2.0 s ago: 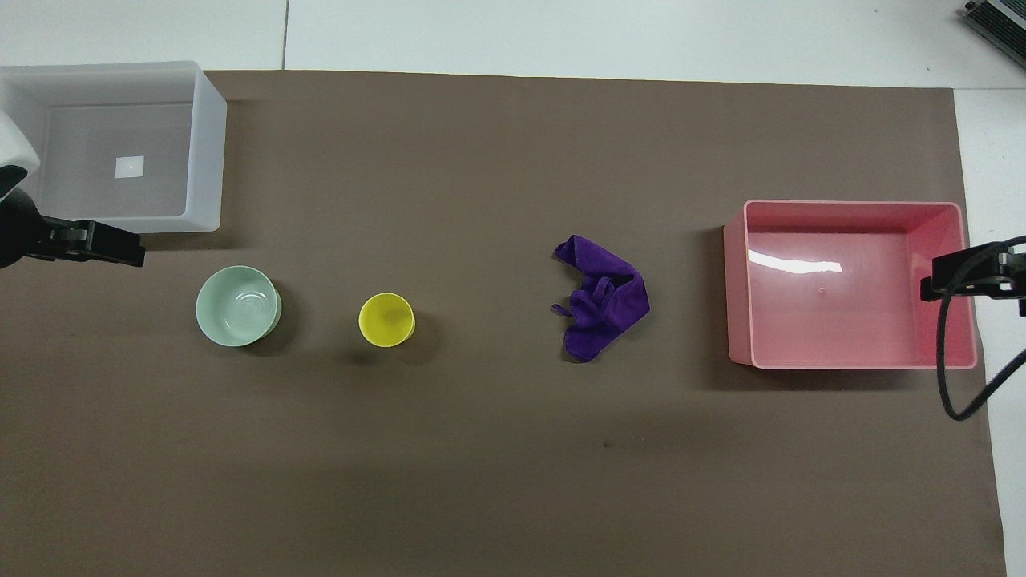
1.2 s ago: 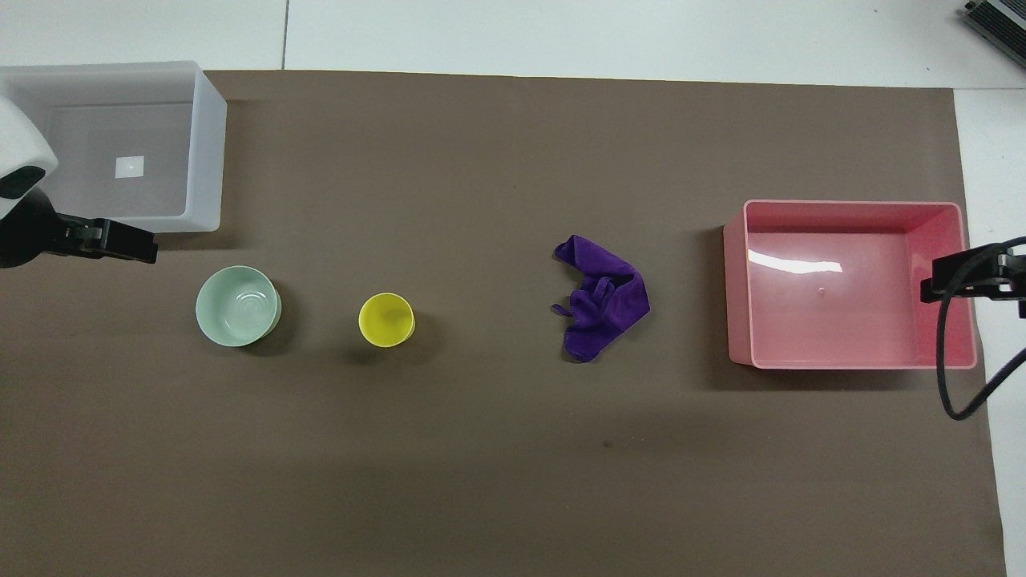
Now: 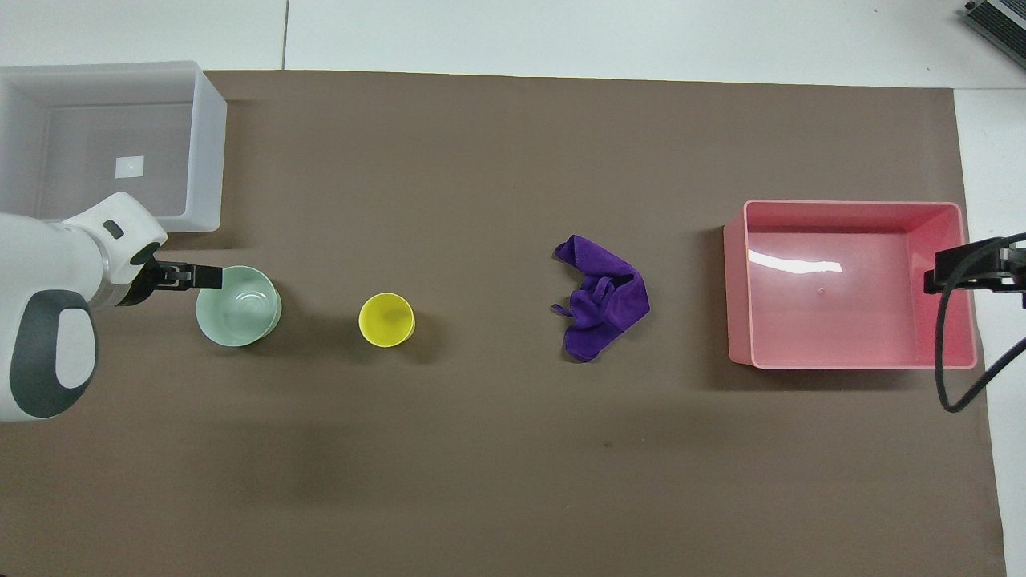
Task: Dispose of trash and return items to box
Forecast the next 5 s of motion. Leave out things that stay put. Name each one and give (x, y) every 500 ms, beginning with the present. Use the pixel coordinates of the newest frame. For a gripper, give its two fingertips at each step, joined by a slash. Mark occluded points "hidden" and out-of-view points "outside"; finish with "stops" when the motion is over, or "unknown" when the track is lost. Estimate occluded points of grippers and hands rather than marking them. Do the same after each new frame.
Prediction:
pale green bowl: (237, 306) (237, 306) (238, 306) (240, 302) (212, 264) (173, 206) (135, 152) (116, 129) (111, 140) (125, 147) (128, 153)
purple cloth: (603, 298) (603, 298) (603, 298) (603, 298) (603, 298) (603, 298) (603, 298) (602, 298) (600, 298) (608, 299) (675, 299)
robot's left gripper: (213, 276)/(149, 275) (231, 286)/(171, 285) (240, 295)/(187, 295) (220, 294)/(212, 294) (177, 262)/(175, 262) (133, 204)/(131, 204) (98, 153)/(96, 153) (76, 136)/(74, 136) (76, 148)/(74, 148) (90, 153)/(89, 153) (103, 151)/(74, 156)
robot's right gripper: (1024, 297)/(931, 283) (1024, 298)/(932, 285) (1001, 286)/(910, 275) (848, 250)/(770, 248) (732, 240)/(669, 238) (648, 260)/(591, 262) (633, 279)/(578, 283) (631, 293)/(584, 296) (611, 294)/(601, 294) (619, 298)/(610, 297) (692, 300)/(683, 299)

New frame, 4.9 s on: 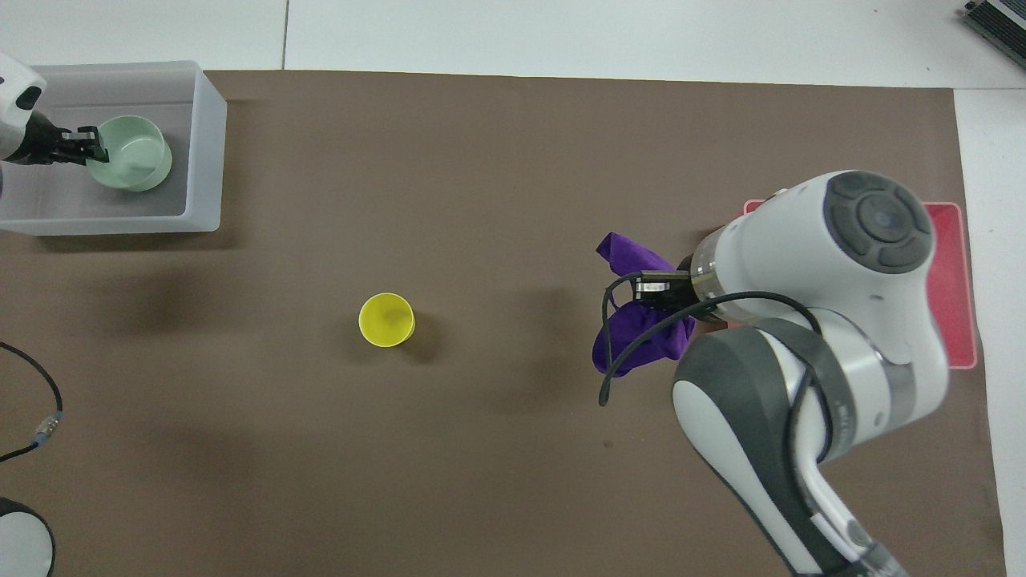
yellow cup: (386, 319) (386, 319) (386, 319) (386, 319) (386, 319) (386, 319) (386, 319) (370, 291) (292, 230) (183, 160) (117, 135)
purple cloth: (643, 306) (775, 276) (860, 260) (841, 276) (818, 291) stops
robot's left gripper: (100, 154)/(82, 157) (99, 131)/(38, 138) (135, 152)/(67, 153) (240, 217)/(173, 214) (340, 269)/(279, 258) (376, 305)/(318, 293) (376, 310)/(358, 309) (359, 294)/(357, 294) (267, 221)/(265, 221) (146, 161)/(144, 161) (71, 131)/(69, 132)
robot's right gripper: (663, 305)/(654, 304) (800, 273)/(790, 272) (885, 255)/(876, 255) (847, 283)/(839, 283) (834, 290)/(822, 290) (866, 277)/(811, 280) (885, 267)/(819, 265) (961, 266)/(882, 262) outside/(937, 279) (1024, 299)/(938, 294) outside/(934, 288)

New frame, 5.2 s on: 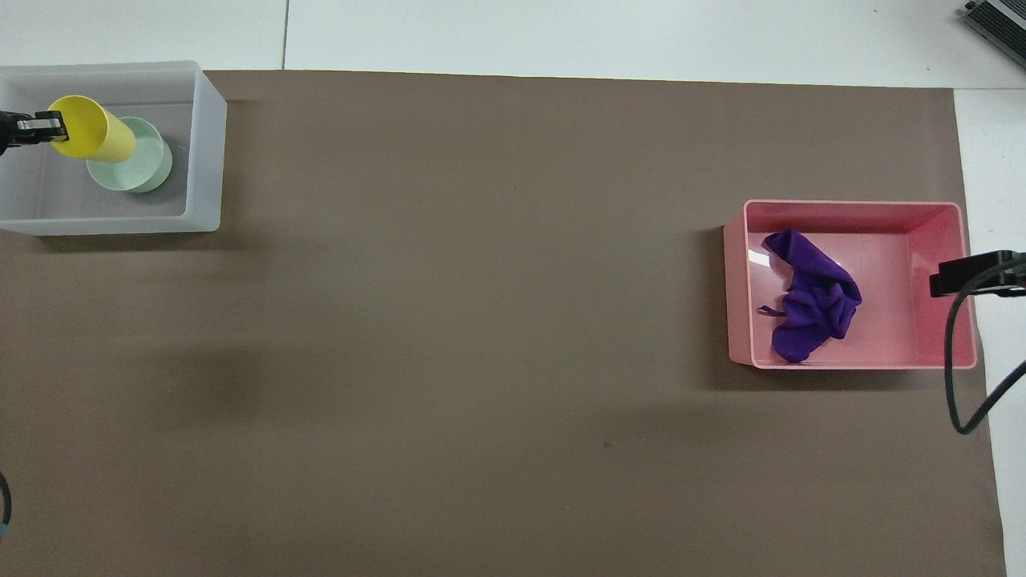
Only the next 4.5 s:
yellow cup: (91, 130) (93, 141) (113, 154) stops
robot's left gripper: (51, 130)/(48, 130) (60, 141)/(58, 141) (83, 155)/(81, 156) (109, 154)/(57, 154) (140, 162)/(75, 145) (199, 218)/(130, 196) (225, 264)/(151, 245) (177, 238)/(95, 218) (150, 260)/(67, 244) (141, 258)/(56, 250)

